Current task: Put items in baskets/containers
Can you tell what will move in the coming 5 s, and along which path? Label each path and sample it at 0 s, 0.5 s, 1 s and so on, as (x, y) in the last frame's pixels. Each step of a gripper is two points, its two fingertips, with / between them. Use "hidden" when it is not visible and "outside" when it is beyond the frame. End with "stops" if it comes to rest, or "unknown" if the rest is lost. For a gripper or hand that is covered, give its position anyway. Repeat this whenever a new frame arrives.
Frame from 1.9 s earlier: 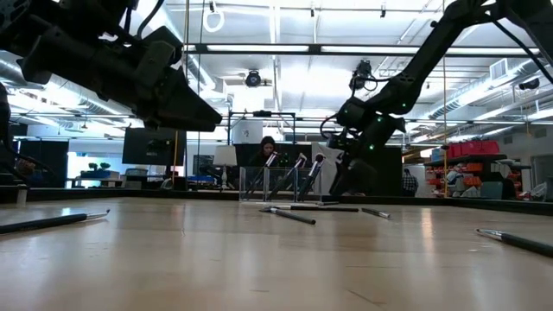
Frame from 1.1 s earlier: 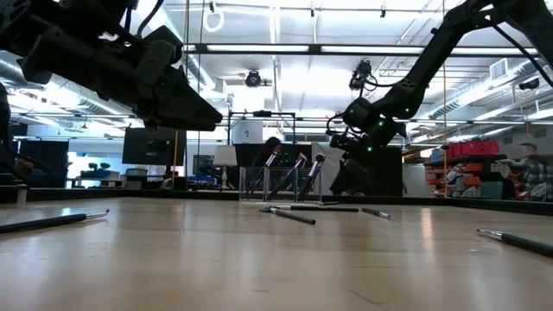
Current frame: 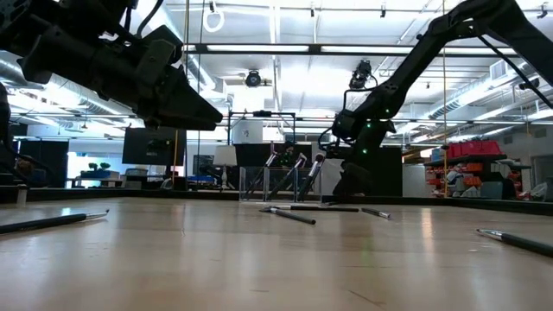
thin black brush: (329, 204) (342, 204) (345, 204) (345, 204) (345, 204) (345, 205) (370, 207) (374, 208) (379, 208) stops
black brush with silver ferrule: (377, 213) (377, 213) (377, 213) (377, 213) (377, 213) (377, 213) (378, 213) (381, 214) (385, 214) stops
robot's right gripper: (339, 202)/(339, 202) (345, 208)/(345, 208) (358, 184)/(358, 184) (350, 199)/(356, 197) (353, 204)/(358, 204) (361, 220)/(362, 219) (398, 217)/(398, 217) (416, 216)/(416, 216) (412, 217)/(411, 216) (402, 213)/(401, 211) (408, 228)/(407, 227)

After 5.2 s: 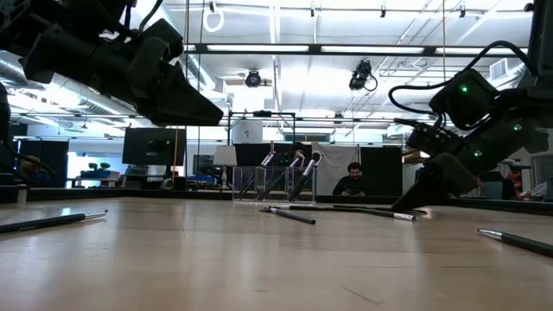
thin black brush: (380, 209) (367, 197) (346, 168) (324, 140) (297, 146) (284, 93) (286, 69) (287, 68) (295, 93) (300, 131) (280, 160)
robot's left gripper: (218, 122)/(221, 116) (264, 96)/(266, 92) (294, 141)/(299, 148) (303, 143)/(304, 145) (302, 150)/(303, 150) (275, 113)/(275, 112) (284, 80)/(284, 79) (284, 82)/(284, 80) (274, 150)/(274, 143) (257, 179)/(261, 174) (256, 179)/(261, 174)
robot's right gripper: (406, 226)/(406, 226) (378, 199)/(378, 199) (334, 141)/(334, 142) (333, 137)/(333, 138) (334, 127)/(334, 130) (353, 111)/(352, 122) (304, 58)/(301, 71) (299, 48)/(298, 51) (305, 68)/(305, 68) (300, 109)/(300, 110) (283, 138)/(284, 138)

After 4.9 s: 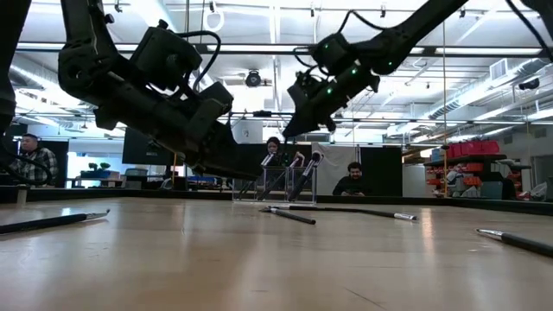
thin black brush: (281, 158) (279, 168) (278, 176) stops
black makeup brush: (314, 208) (314, 208) (314, 208) (314, 208) (314, 208) (314, 208) (314, 208) (314, 208) (313, 208) (311, 208) (304, 195)
robot's left gripper: (256, 179)/(261, 174) (256, 179)/(261, 174) (256, 179)/(261, 174) (256, 178)/(261, 174) (258, 176)/(263, 171) (258, 175)/(263, 171) (258, 175)/(263, 170) (262, 167)/(267, 162) (263, 165)/(268, 159) (263, 165)/(268, 159) (265, 145)/(269, 139)
robot's right gripper: (284, 134)/(284, 134) (282, 142)/(284, 144) (286, 145)/(290, 148) (296, 128)/(297, 130) (297, 145)/(297, 145) (284, 124)/(284, 124) (325, 166)/(326, 166) (307, 185)/(310, 185) (307, 211)/(308, 211) (316, 222)/(316, 222) (299, 203)/(299, 203)

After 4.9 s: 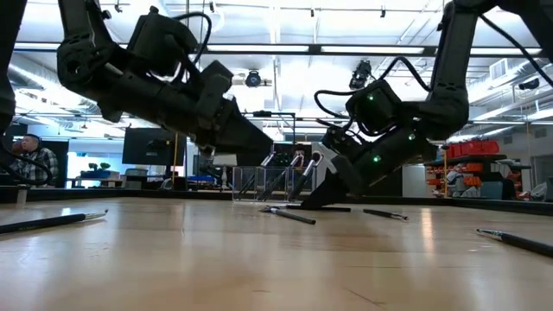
black makeup brush: (308, 208) (288, 140) (268, 72) (261, 77) (257, 99) (252, 126) (245, 160) (245, 176) stops
robot's left gripper: (266, 152)/(272, 146) (256, 135)/(260, 127) (266, 61)/(265, 49) (265, 52)/(265, 50) (272, 105)/(273, 104) (257, 104)/(258, 104) (252, 146)/(253, 146) (255, 160)/(256, 159) (255, 155)/(263, 153) (254, 143)/(261, 141) (270, 149)/(274, 147)
robot's right gripper: (306, 214)/(306, 214) (277, 119)/(277, 119) (272, 67)/(272, 68) (273, 65)/(272, 66) (304, 138)/(304, 145) (311, 148)/(311, 154) (311, 147)/(310, 153) (311, 147)/(310, 153) (311, 148)/(310, 154) (321, 146)/(320, 152) (390, 165)/(381, 175)

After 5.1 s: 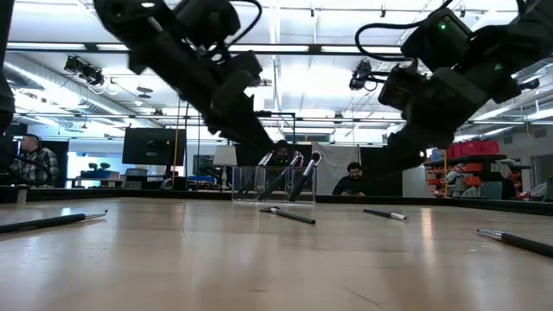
robot's left gripper: (268, 149)/(273, 147) (243, 150)/(251, 149) (242, 131)/(249, 126) (236, 122)/(243, 117) (237, 123)/(243, 118) (238, 123)/(245, 118) (235, 115)/(241, 109) (210, 89)/(210, 84) (261, 36)/(252, 20) outside outside
robot's right gripper: (385, 161)/(376, 176) (307, 170)/(312, 185) (276, 215)/(284, 216) (286, 227)/(289, 225) (275, 218)/(281, 216) (274, 232)/(278, 231) (273, 227)/(274, 227) (289, 121)/(289, 123) outside outside outside

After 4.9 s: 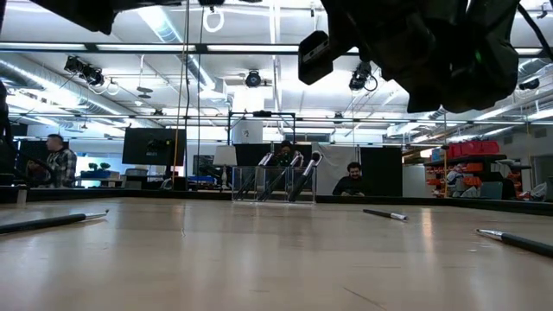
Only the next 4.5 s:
black makeup brush: hidden hidden (288, 52) (265, 100) (249, 132) (251, 161) (251, 176) stops
robot's left gripper: outside outside outside (278, 75)/(279, 74) (258, 117)/(259, 117) (258, 148)/(260, 148) (256, 151)/(263, 151) (253, 121)/(259, 120) (292, 90)/(296, 88) (260, 122)/(264, 121)
robot's right gripper: outside outside (307, 80)/(300, 91) (331, 151)/(332, 155) (330, 131)/(330, 135) (330, 131)/(330, 135) (330, 132)/(330, 135) (327, 122)/(327, 125) (397, 127)/(379, 146) (488, 180)/(491, 204)

